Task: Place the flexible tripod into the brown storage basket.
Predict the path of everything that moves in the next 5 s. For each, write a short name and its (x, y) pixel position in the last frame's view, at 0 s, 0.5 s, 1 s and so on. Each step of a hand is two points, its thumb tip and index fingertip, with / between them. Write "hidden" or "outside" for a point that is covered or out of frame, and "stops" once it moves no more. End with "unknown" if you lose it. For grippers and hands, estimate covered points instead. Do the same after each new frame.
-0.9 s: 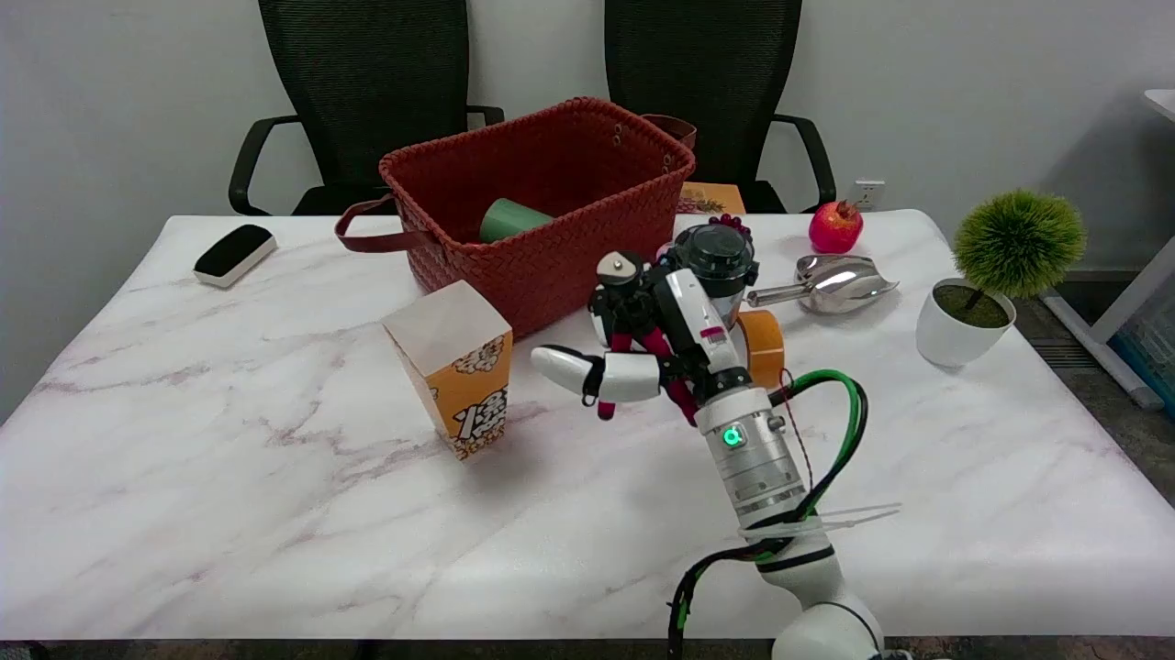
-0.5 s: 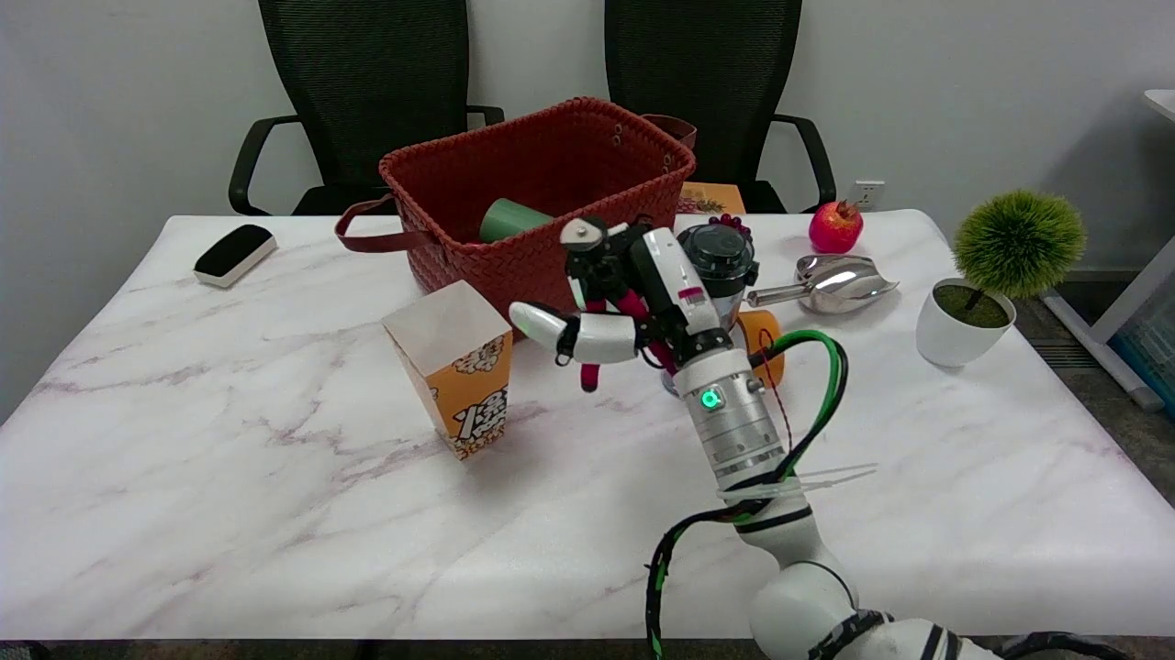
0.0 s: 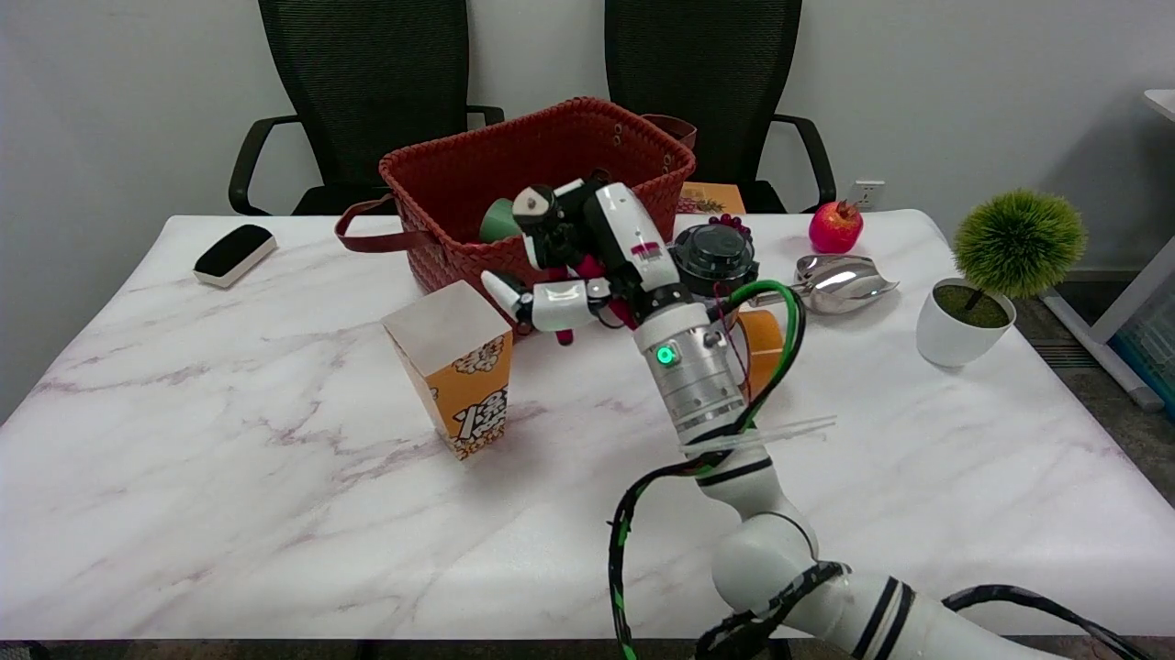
red and black flexible tripod: (580, 277) (545, 227) (507, 161) (446, 90) (419, 51) (450, 51) (512, 99) (520, 120) (523, 205) (522, 236) (521, 238)
white five-fingered robot hand: (485, 277)/(536, 260) (461, 231)/(501, 220) (433, 172)/(470, 161) (382, 106)/(409, 90) (367, 71)/(386, 51) (433, 88)/(441, 64) (497, 136)/(501, 106) (487, 149)/(494, 114) (457, 186)/(498, 44) (419, 155)/(485, 5) (391, 35)/(514, 0)

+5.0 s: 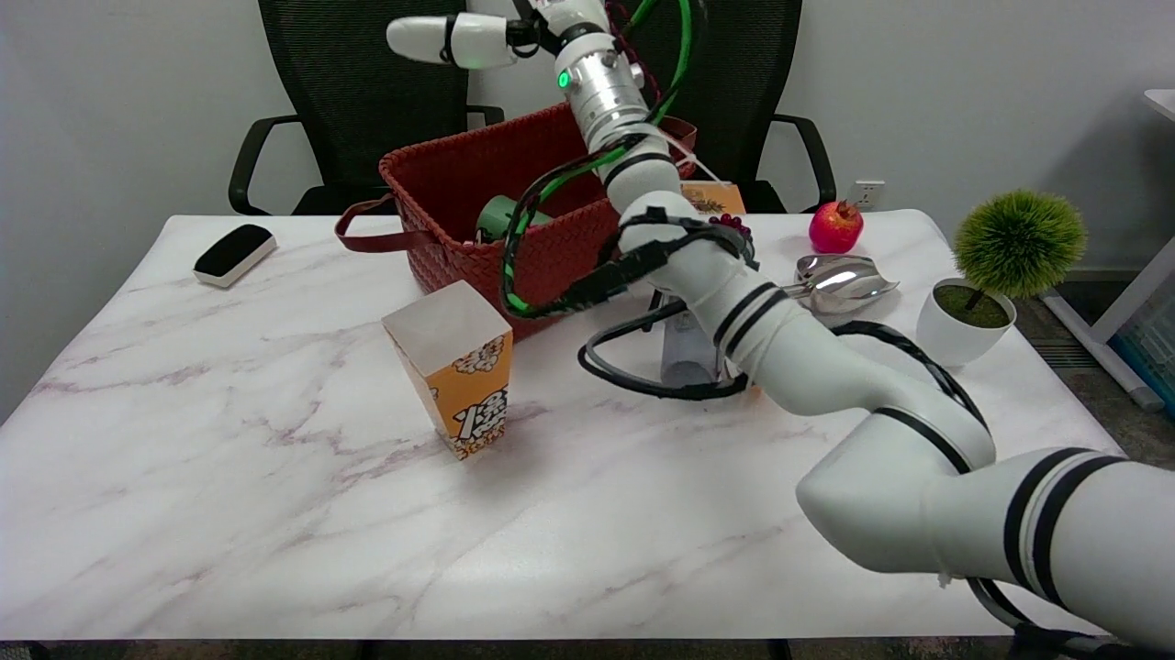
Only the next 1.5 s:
white five-fingered robot hand: (391, 35)/(514, 0) (424, 5)/(573, 0) (494, 90)/(635, 0) (555, 166)/(712, 35)

